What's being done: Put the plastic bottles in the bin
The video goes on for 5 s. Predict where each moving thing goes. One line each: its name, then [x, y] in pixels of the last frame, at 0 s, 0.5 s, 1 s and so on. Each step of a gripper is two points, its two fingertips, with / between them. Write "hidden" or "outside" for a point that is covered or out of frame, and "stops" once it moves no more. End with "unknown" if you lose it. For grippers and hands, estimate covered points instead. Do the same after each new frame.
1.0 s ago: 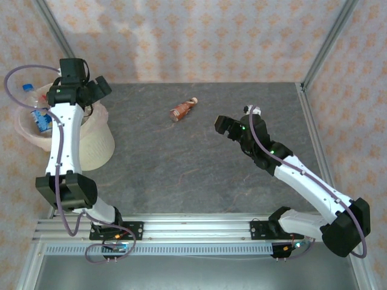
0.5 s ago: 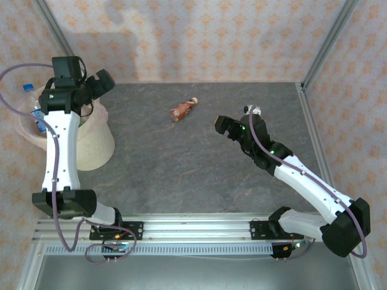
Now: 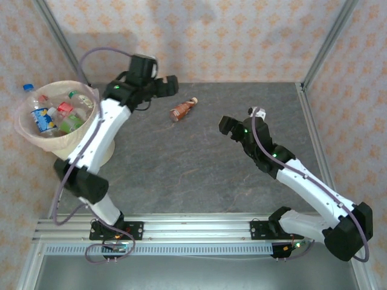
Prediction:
brown plastic bottle with cream cap: [183, 110] [183, 110] [183, 110] [177, 106] [147, 85] [107, 74] [41, 100] [39, 119] [46, 127] stops
robot's left gripper: [149, 87]/[172, 84] [172, 103]/[191, 109] [170, 108]/[185, 118] [174, 111]/[183, 117] [165, 93]/[176, 97] [101, 89]/[116, 85] [48, 115]/[59, 106] [40, 137]/[54, 118] [40, 120]/[57, 96] [74, 104]/[96, 86] [136, 115]/[159, 116]
robot's right gripper: [226, 119]/[246, 126] [236, 122]/[257, 129] [239, 123]/[260, 130] [239, 123]/[261, 130] [240, 122]/[262, 129] [236, 119]/[257, 126] [227, 118]/[248, 125] [225, 115]/[245, 121] [224, 115]/[244, 121] [225, 114]/[245, 121] [252, 117]/[274, 127]

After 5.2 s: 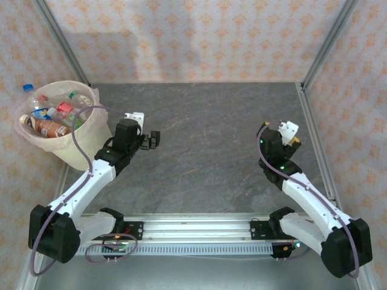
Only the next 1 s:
robot's left gripper: [132, 130]/[155, 132] [121, 140]/[142, 140] [118, 136]/[139, 134]
robot's right gripper: [271, 125]/[292, 137] [271, 135]/[292, 143] [261, 136]/[281, 141]

